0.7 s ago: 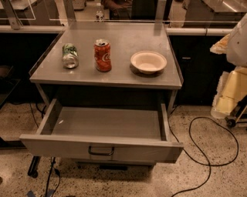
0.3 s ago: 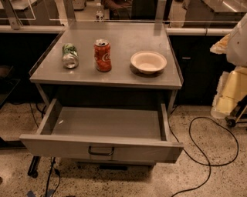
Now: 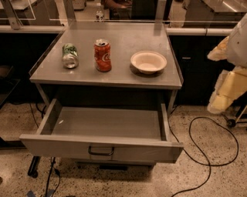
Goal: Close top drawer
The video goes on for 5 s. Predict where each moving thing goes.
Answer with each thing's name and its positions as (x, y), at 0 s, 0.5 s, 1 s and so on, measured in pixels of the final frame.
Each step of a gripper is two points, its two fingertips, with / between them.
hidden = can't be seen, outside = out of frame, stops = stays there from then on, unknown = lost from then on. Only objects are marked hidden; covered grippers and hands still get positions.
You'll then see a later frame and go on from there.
robot gripper with yellow fingers: (209, 57)/(213, 110) (206, 67)/(209, 100) (208, 59)/(212, 109) (206, 75)/(208, 91) (201, 93)/(202, 97) (194, 111)/(195, 115) (187, 129)/(188, 133) (178, 135)/(179, 139) (170, 141)/(171, 145) (162, 147)/(163, 151) (154, 155)/(156, 159)

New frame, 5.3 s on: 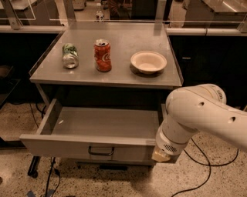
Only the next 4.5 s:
gray drawer with black handle: (105, 131) (105, 130) (106, 126) (106, 123) (107, 120) (107, 120) (107, 118) (107, 115) (108, 110) (108, 107)
robot gripper with yellow fingers: (154, 155)/(156, 159) (154, 153)/(155, 156) (153, 147)/(155, 150) (151, 139)/(153, 142) (150, 131)/(152, 135) (150, 134)/(152, 138) (149, 133)/(151, 136) (146, 130)/(148, 133) (145, 123)/(147, 126) (144, 113)/(146, 116)

